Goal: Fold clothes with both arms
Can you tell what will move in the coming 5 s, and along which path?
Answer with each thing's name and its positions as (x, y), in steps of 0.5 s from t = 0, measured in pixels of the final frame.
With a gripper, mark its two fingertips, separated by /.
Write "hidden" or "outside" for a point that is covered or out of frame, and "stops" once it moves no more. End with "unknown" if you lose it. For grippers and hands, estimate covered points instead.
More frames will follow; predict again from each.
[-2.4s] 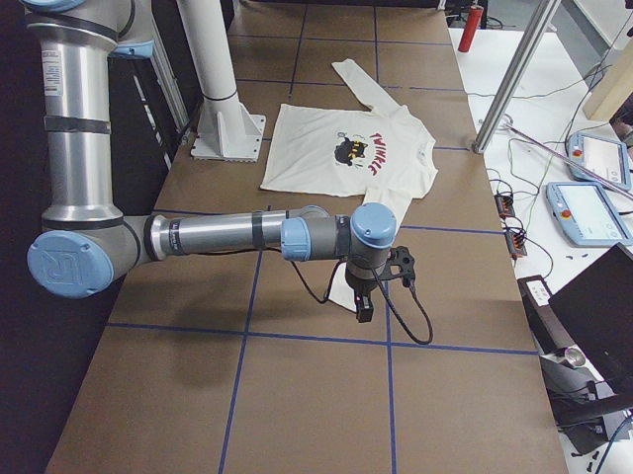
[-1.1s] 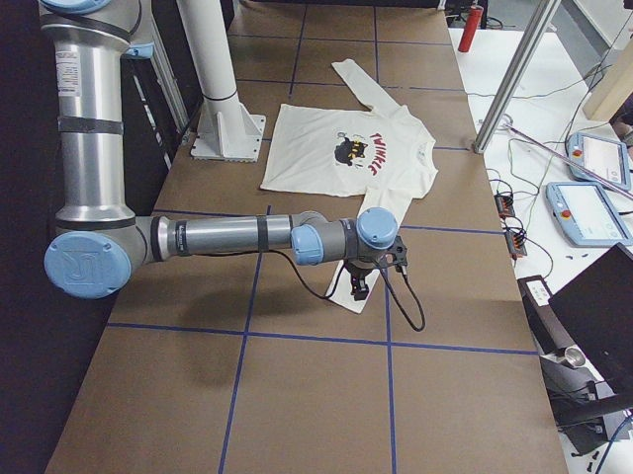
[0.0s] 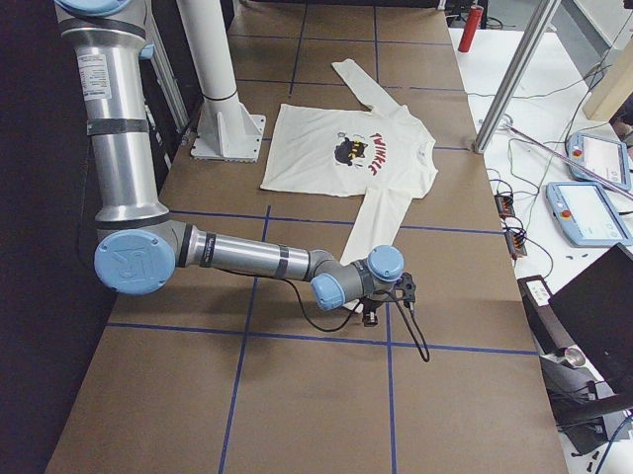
white long-sleeve shirt: (354, 161) (354, 161) (354, 161) (354, 160) (354, 160) (354, 156) (354, 152) stops
robot's right gripper: (364, 299)/(366, 321) (362, 297)/(363, 317) (358, 301)/(360, 316) (361, 303)/(361, 303) (368, 261)/(368, 261) (362, 183)/(362, 183) (341, 134)/(341, 135) (329, 108)/(329, 108) (336, 95)/(336, 95) (339, 95)/(339, 95) (350, 96)/(350, 96)

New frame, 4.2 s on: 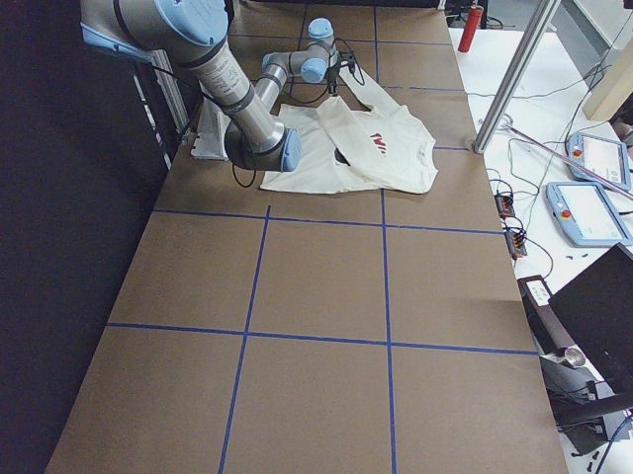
robot's left gripper: outside outside outside outside/(361, 2) (362, 20)/(359, 27) (353, 42)/(351, 50) (351, 50)/(349, 58) (351, 55)/(349, 62) (351, 58)/(349, 64) stops
robot's right gripper: (336, 95)/(336, 96) (343, 95)/(343, 95) (351, 97)/(351, 97) (353, 87)/(353, 96) (355, 85)/(354, 105) (369, 109)/(366, 132) (371, 123)/(367, 147) stops

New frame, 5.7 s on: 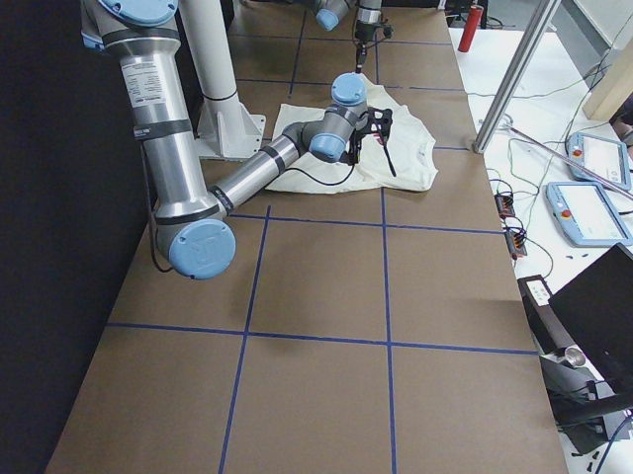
robot's left gripper: (358, 75)/(358, 75) (365, 124)/(365, 124) (349, 166)/(349, 166) (353, 171)/(354, 172) (363, 128)/(366, 132) (370, 95)/(372, 98) (370, 92)/(372, 95) (369, 92)/(371, 96) (369, 92)/(371, 96) (365, 90)/(368, 94) (327, 92)/(330, 96)
robot's right gripper: (361, 134)/(357, 160) (362, 156)/(361, 184) (365, 162)/(364, 190) (365, 164)/(363, 192) (350, 159)/(346, 184) (313, 154)/(305, 175) (283, 164)/(273, 182) (271, 177)/(260, 192) (267, 184)/(260, 192) (264, 187)/(264, 187) (266, 181)/(266, 182)

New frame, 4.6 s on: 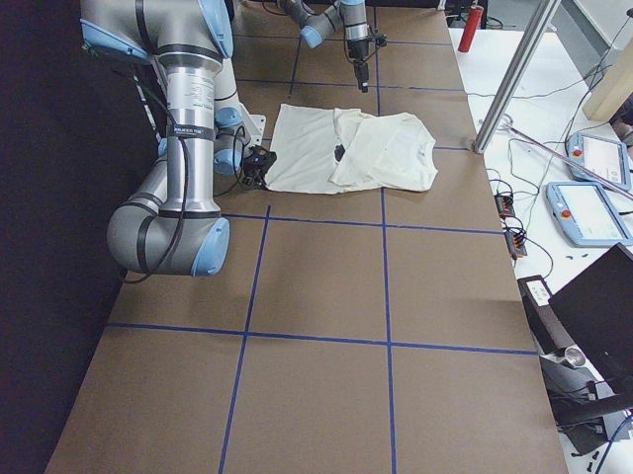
white long-sleeve shirt: (351, 150) (351, 150) (351, 150) (351, 150) (350, 150) (349, 150) (348, 149) (354, 149) (360, 148) (366, 148) (374, 147)
robot's left gripper: (362, 90)/(365, 94) (320, 94)/(323, 99) (293, 100)/(296, 107) (285, 102)/(288, 109) (284, 104)/(287, 109) (285, 107)/(285, 107) (281, 99)/(281, 99) (277, 91)/(277, 91) (297, 85)/(297, 85) (351, 83)/(351, 83) (384, 87)/(384, 87)
robot's right gripper: (265, 186)/(264, 186) (266, 181)/(266, 182) (266, 182)/(265, 182) (266, 182)/(265, 182) (266, 182)/(265, 182) (266, 182)/(265, 182) (265, 181)/(265, 182) (261, 179)/(261, 179) (279, 166)/(279, 166) (336, 165)/(336, 166) (386, 177)/(385, 177)

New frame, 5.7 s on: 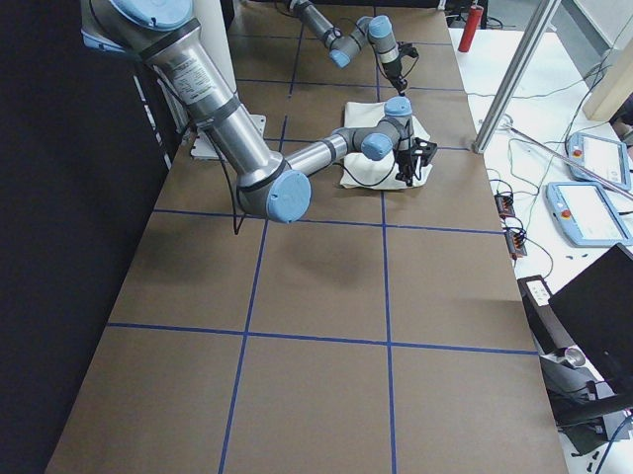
white long-sleeve shirt: (386, 145) (387, 144) (388, 145) (389, 145) (390, 145) (390, 145) (390, 145) (363, 154) (336, 162) (311, 170) (311, 170)
robot's left gripper: (403, 97)/(403, 97) (402, 98)/(402, 98) (399, 95)/(400, 96) (397, 92)/(402, 96) (396, 87)/(401, 91) (394, 86)/(399, 89) (394, 86)/(399, 90) (394, 87)/(399, 91) (393, 88)/(398, 92) (373, 93)/(377, 95) (340, 98)/(345, 100)
robot's right gripper: (410, 185)/(410, 185) (417, 176)/(417, 176) (419, 176)/(419, 176) (422, 166)/(417, 174) (382, 162)/(373, 176) (360, 168)/(349, 183) (358, 175)/(349, 188) (351, 178)/(351, 179) (301, 169)/(301, 169) (243, 165)/(241, 167) (264, 154)/(252, 169)

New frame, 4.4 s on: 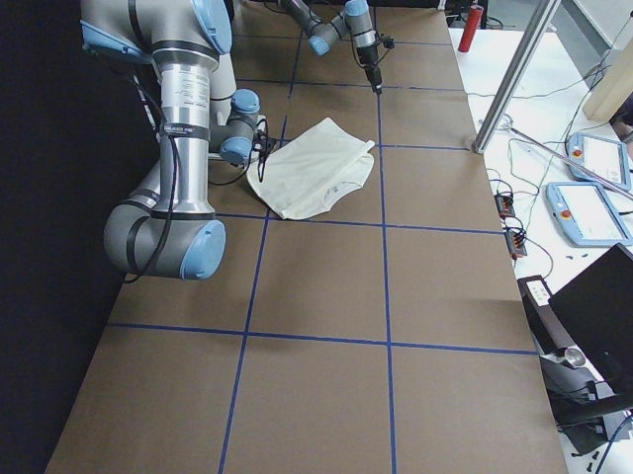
white long-sleeve shirt: (312, 170) (311, 170) (310, 171) (310, 171) (318, 167) (333, 159) (346, 154) (356, 152) (366, 151) stops
robot's left gripper: (377, 92)/(380, 95) (344, 96)/(350, 98) (319, 114)/(324, 118) (316, 120)/(321, 124) (322, 122)/(325, 125) (335, 118)/(335, 118) (382, 110)/(382, 110) (413, 118)/(413, 118) (400, 104)/(404, 106) (383, 89)/(386, 90) (381, 87)/(384, 88)
robot's right gripper: (245, 166)/(244, 167) (258, 156)/(248, 170) (295, 149)/(280, 167) (301, 153)/(286, 170) (301, 155)/(287, 172) (302, 156)/(287, 173) (306, 151)/(292, 168) (318, 146)/(304, 164) (315, 145)/(305, 163) (313, 151)/(311, 167) (311, 157)/(313, 171)

